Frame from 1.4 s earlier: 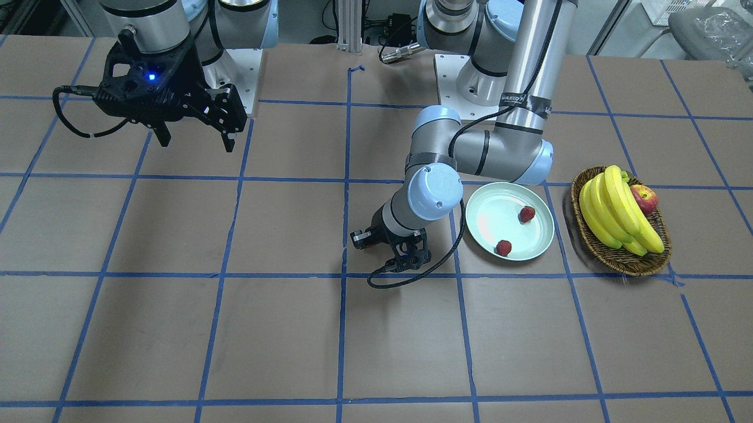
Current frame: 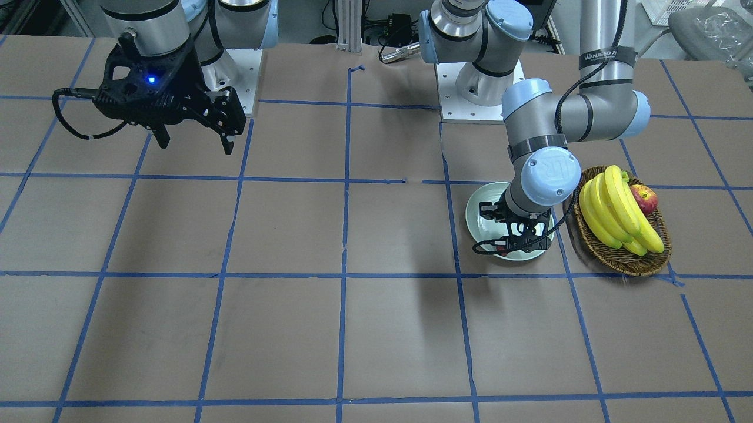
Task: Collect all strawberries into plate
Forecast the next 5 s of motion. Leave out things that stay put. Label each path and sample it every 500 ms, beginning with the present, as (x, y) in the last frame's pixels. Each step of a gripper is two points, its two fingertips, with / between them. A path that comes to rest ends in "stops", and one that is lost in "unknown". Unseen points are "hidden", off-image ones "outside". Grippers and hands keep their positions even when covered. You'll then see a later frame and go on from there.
robot's left gripper: (512, 219)/(497, 220) (529, 217)/(495, 218) (527, 190)/(476, 189) (513, 156)/(455, 152) (537, 151)/(477, 146) (533, 153)/(474, 147) (540, 158)/(481, 157) (546, 157)/(488, 159) stops

